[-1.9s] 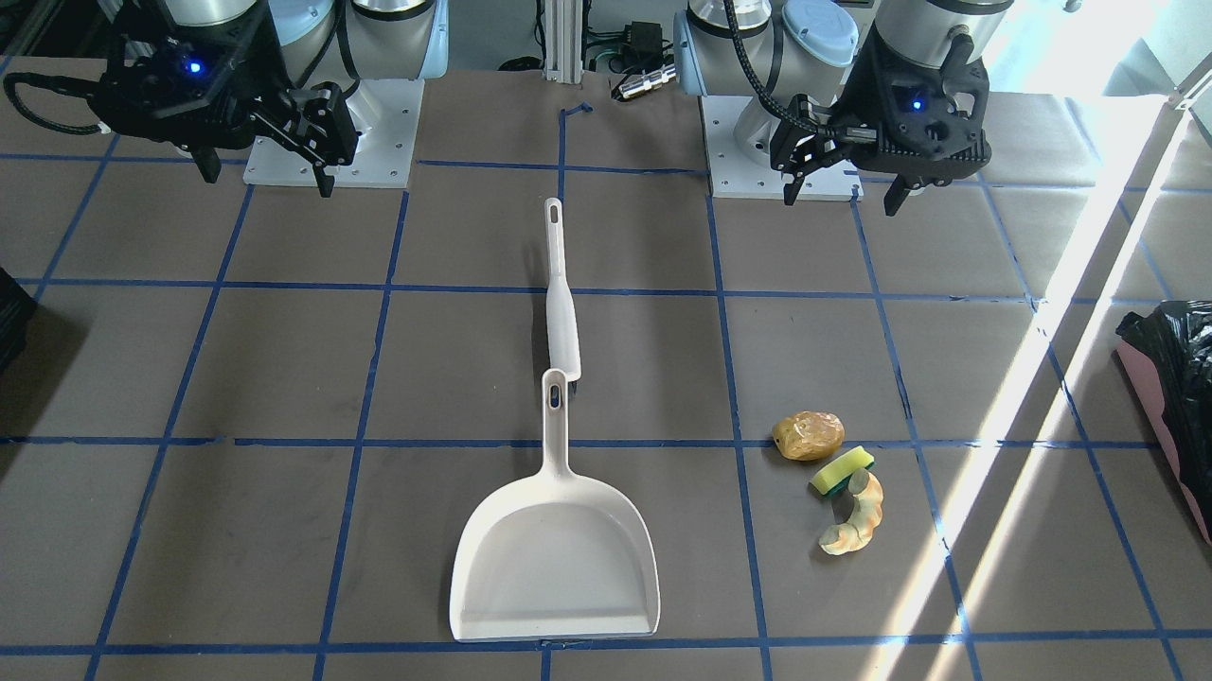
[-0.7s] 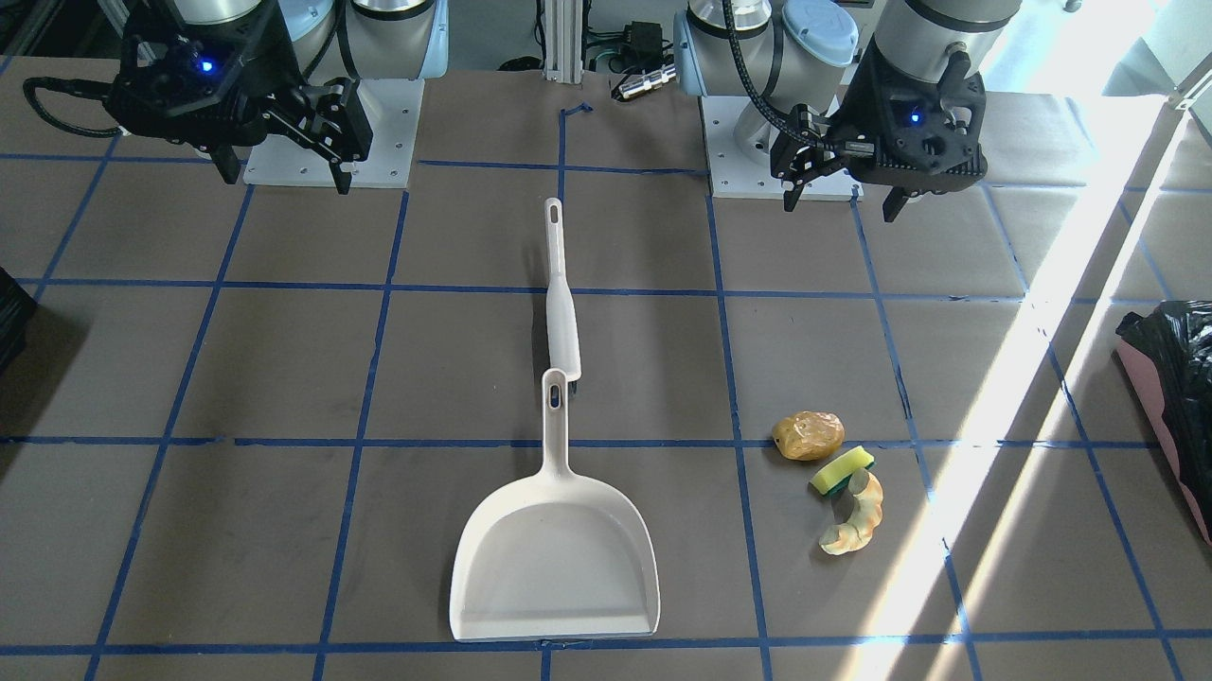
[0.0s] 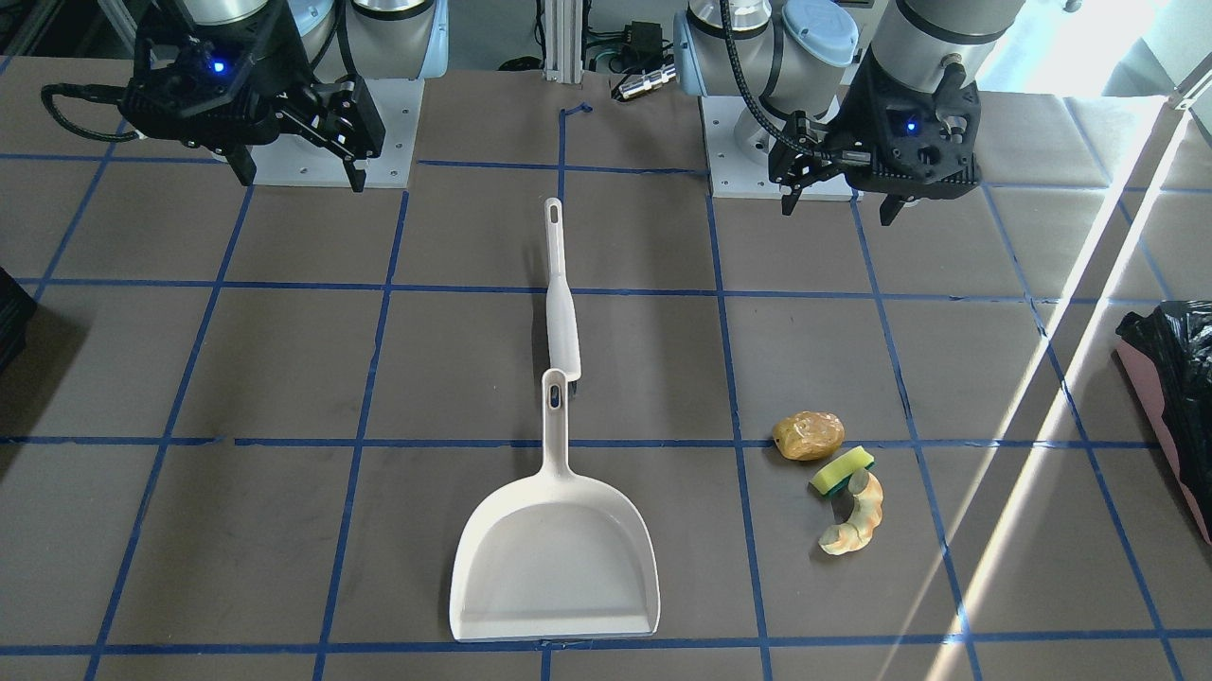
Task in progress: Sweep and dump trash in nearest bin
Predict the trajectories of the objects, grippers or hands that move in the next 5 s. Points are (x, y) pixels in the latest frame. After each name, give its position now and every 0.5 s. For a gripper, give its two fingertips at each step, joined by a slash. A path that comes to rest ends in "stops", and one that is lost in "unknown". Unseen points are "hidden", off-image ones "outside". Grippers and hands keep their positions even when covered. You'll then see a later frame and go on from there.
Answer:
white dustpan: (555, 533) (555, 533) (555, 533) (555, 533) (555, 533) (555, 533) (555, 533) (555, 533) (548, 534) (535, 535) (529, 536)
robot's left gripper: (877, 220)/(788, 211) (875, 237)/(787, 229) (875, 351)/(787, 348) (858, 455)/(767, 453) (747, 480)/(658, 479) (674, 451)/(591, 450) (635, 442)/(557, 437) (613, 434)/(539, 425) (602, 429)/(532, 417) (587, 428)/(527, 415) (571, 424)/(545, 417)
robot's right gripper: (356, 186)/(255, 179) (365, 185)/(265, 181) (413, 180)/(320, 181) (515, 190)/(436, 195) (562, 214)/(497, 223) (584, 231)/(528, 240) (580, 235)/(534, 243) (570, 238)/(531, 243) (560, 240)/(540, 242) (557, 236)/(540, 237) (556, 232)/(538, 233)

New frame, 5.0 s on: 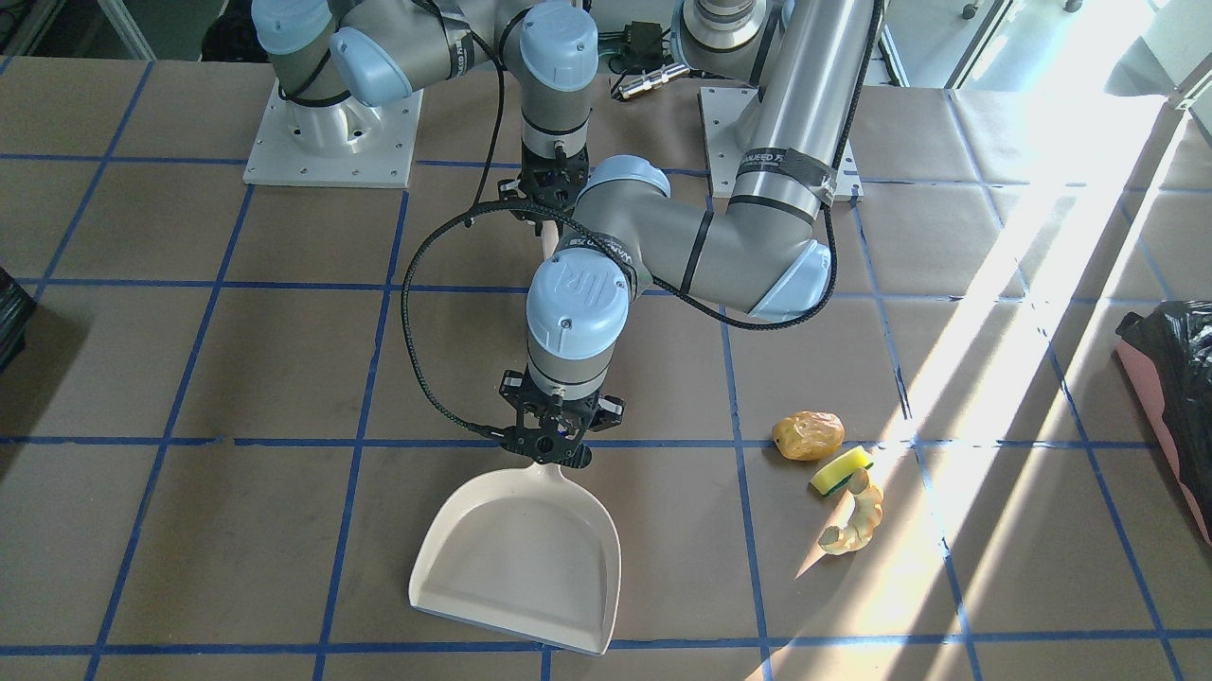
white hand brush: (561, 299) (561, 299) (561, 299) (553, 301) (543, 304) (553, 313) (607, 334) (663, 354) (720, 375) (774, 393) (811, 399)
white dustpan: (523, 535) (599, 548) (676, 561) (781, 529) (894, 486) (979, 453) (1002, 445) (998, 459) (981, 483) (966, 503) (959, 501)
brown potato: (809, 435) (809, 435) (809, 435) (809, 435) (809, 435) (809, 435) (809, 435) (809, 435) (809, 435) (813, 437) (841, 445)
robot's left gripper: (571, 424)/(544, 418) (608, 428)/(582, 419) (719, 447)/(690, 439) (836, 434)/(806, 421) (1006, 412)/(979, 389) (1126, 390)/(1106, 364) (1143, 409)/(1131, 383) (1119, 456)/(1108, 431) (1105, 480)/(1093, 455) (1075, 492)/(1064, 466) (1064, 491)/(1054, 466)
robot's right gripper: (556, 232)/(538, 233) (555, 232)/(538, 232) (556, 232)/(538, 232) (556, 232)/(539, 233) (556, 235)/(538, 234) (572, 248)/(554, 244) (636, 269)/(619, 263) (712, 300)/(694, 293) (770, 318)/(753, 310) (806, 335)/(788, 328) (823, 330)/(805, 326)

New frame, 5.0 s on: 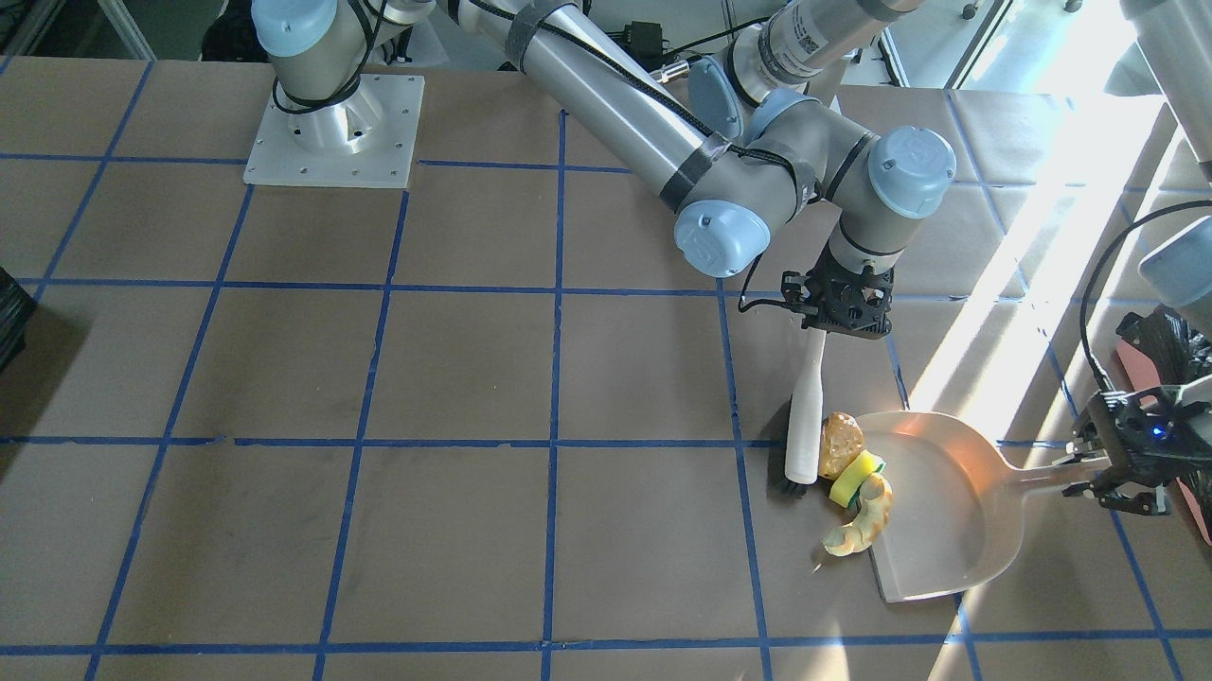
white hand brush: (807, 397) (856, 419) (888, 427) (875, 415) (830, 424) (810, 433) (794, 441) (795, 454) (824, 475) (877, 477) (875, 463)
white dustpan: (960, 501) (948, 500) (939, 499) (937, 499) (937, 499) (940, 502) (943, 505) (954, 512) (977, 524) (960, 533) (955, 530)
brown potato: (837, 445) (891, 455) (928, 461) (930, 460) (925, 460) (929, 463) (934, 467) (946, 473) (969, 484) (952, 491) (951, 489)
yellow-green sponge piece: (856, 479) (911, 504) (948, 520) (950, 521) (947, 524) (951, 527) (957, 530) (969, 536) (990, 547) (980, 555) (973, 558)
curved croissant: (862, 518) (872, 522) (878, 524) (871, 526) (849, 533) (845, 540) (844, 548) (848, 554) (862, 560) (903, 581) (904, 581)
robot's left gripper: (1065, 491)/(1055, 466) (1057, 491)/(1047, 466) (1052, 490)/(1042, 465) (1047, 492)/(1038, 467) (1045, 495)/(1035, 470) (1049, 491)/(1039, 466) (1049, 494)/(1039, 469) (1080, 506)/(1069, 481) (1095, 519)/(1085, 493) (1077, 526)/(1067, 500) (1075, 526)/(1065, 500)
robot's right gripper: (821, 331)/(803, 327) (850, 341)/(832, 342) (872, 349)/(853, 353) (865, 324)/(844, 325) (849, 342)/(829, 337) (849, 344)/(829, 340) (833, 351)/(813, 346) (807, 370)/(788, 365) (823, 381)/(804, 380) (851, 386)/(833, 392) (848, 372)/(829, 379)

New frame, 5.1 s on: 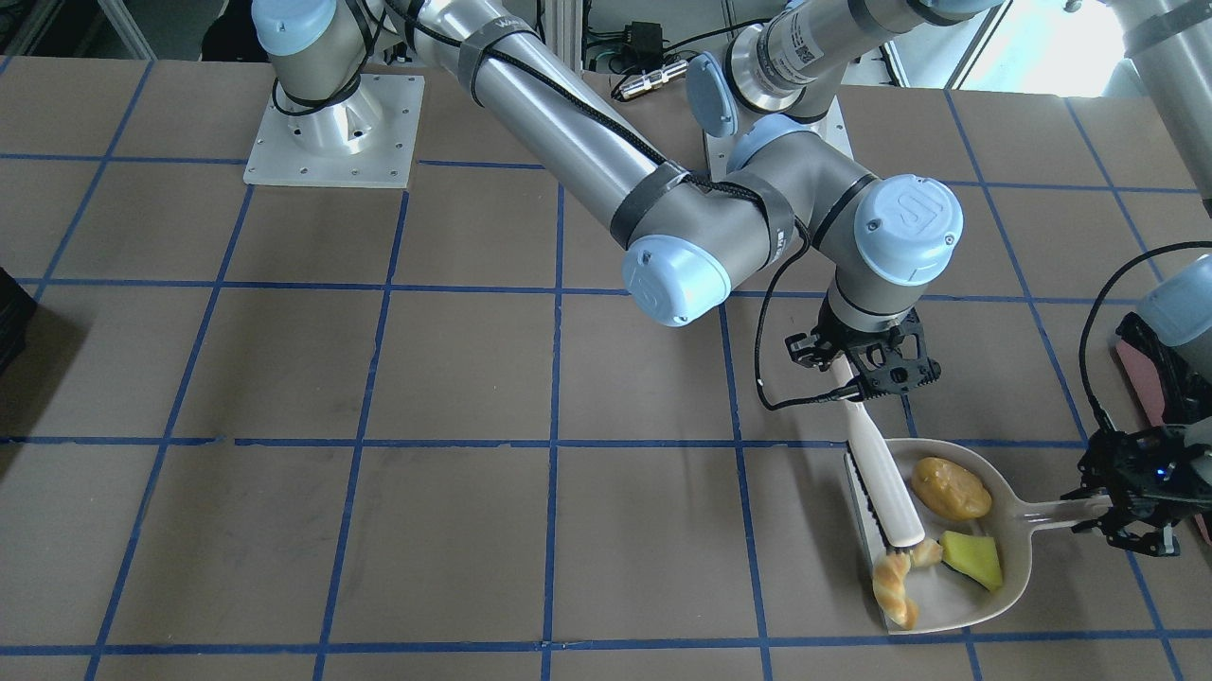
white hand brush: (873, 460) (780, 423) (699, 387) (640, 352) (581, 317) (559, 305) (561, 309) stops
white dustpan: (954, 530) (973, 530) (1012, 511) (1091, 456) (1170, 401) hidden hidden hidden hidden hidden hidden
brown potato: (951, 488) (966, 486) (1005, 468) (1091, 420) (1177, 373) hidden hidden hidden hidden hidden hidden
yellow-green sponge piece: (972, 558) (991, 557) (1004, 556) hidden hidden hidden hidden hidden hidden hidden hidden
curved croissant: (903, 581) (924, 581) (937, 581) hidden hidden hidden hidden hidden hidden hidden hidden
robot's left gripper: (1075, 526)/(1065, 500) (1083, 525)/(1072, 498) (1152, 483)/(1135, 456) outside outside outside outside outside outside outside outside
robot's right gripper: (842, 363)/(822, 368) (780, 323)/(759, 322) (657, 268)/(637, 265) (593, 240)/(575, 238) (580, 232)/(563, 229) (580, 232)/(562, 228) (579, 235)/(561, 232) (575, 239)/(557, 238) stops

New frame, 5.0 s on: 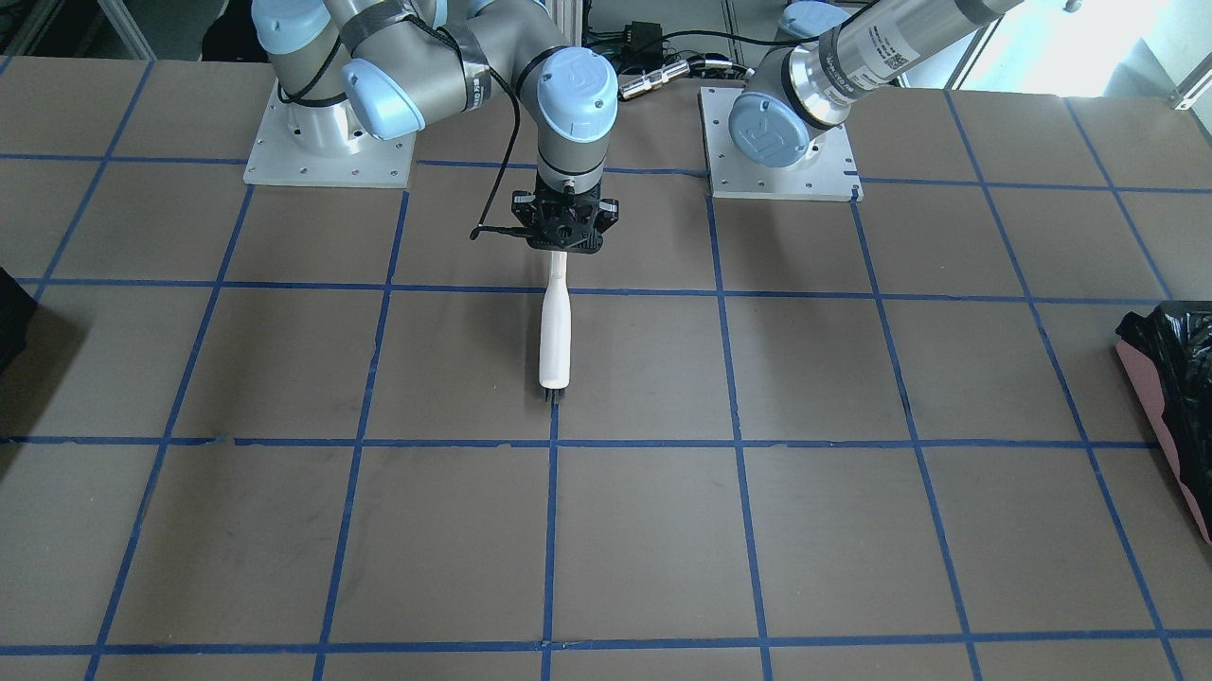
white dustpan: hidden hidden hidden hidden (1107, 630) (955, 644) (803, 657) (690, 657) (637, 634) (584, 611) (571, 602)
robot's left gripper: outside outside outside outside outside (1101, 615)/(1054, 593) (837, 558)/(802, 548) (700, 536)/(669, 528) (639, 517)/(611, 510) (626, 502)/(598, 496) (607, 488)/(579, 484)
robot's right gripper: (572, 242)/(550, 240) (581, 243)/(538, 239) (596, 251)/(537, 248) (571, 236)/(484, 238) (383, 225)/(277, 220) (339, 198)/(230, 194) (338, 209)/(228, 206) stops

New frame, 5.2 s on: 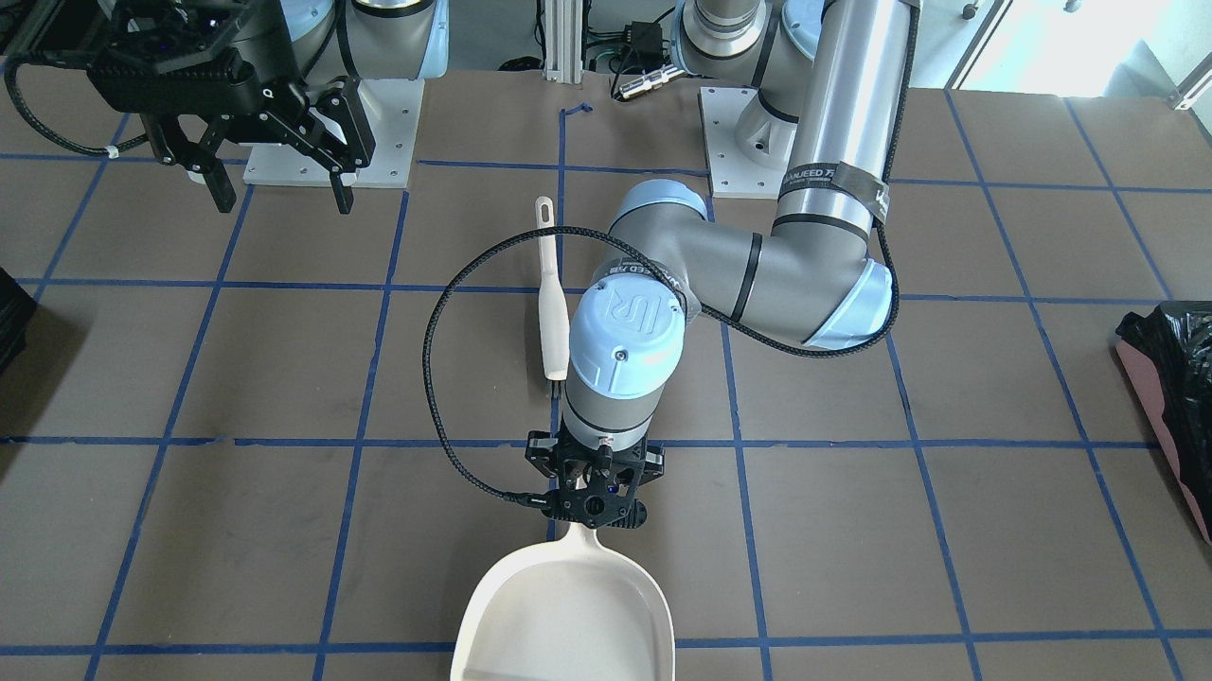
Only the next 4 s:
robot's left gripper: (601, 485)/(573, 482) (588, 478)/(561, 475) (582, 473)/(553, 470) (613, 469)/(536, 461) (678, 469)/(591, 461) (851, 383)/(756, 386) (929, 226)/(823, 229) (884, 218)/(786, 213) (875, 223)/(779, 216)

